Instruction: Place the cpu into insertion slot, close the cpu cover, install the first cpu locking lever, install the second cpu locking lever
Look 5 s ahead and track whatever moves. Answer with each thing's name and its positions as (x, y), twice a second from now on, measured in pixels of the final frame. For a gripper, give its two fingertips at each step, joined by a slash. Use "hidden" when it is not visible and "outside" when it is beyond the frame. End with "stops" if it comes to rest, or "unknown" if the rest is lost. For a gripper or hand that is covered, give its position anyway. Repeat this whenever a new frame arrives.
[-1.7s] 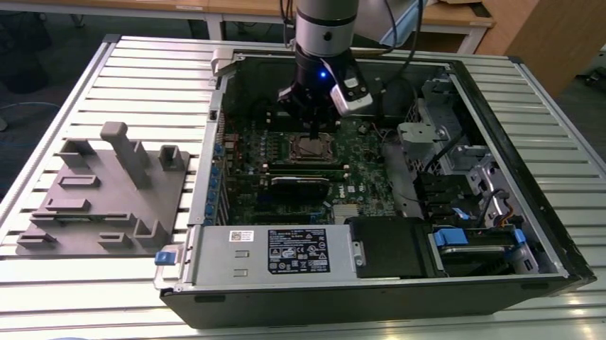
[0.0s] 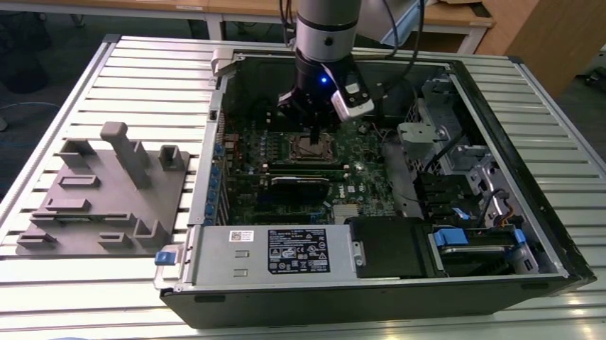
gripper: (314, 142)/(313, 142) (314, 144)/(314, 144) (314, 144)/(313, 144) (312, 145)/(311, 145) (311, 146)/(310, 146) (308, 147)/(308, 147) (304, 149)/(304, 149) stops

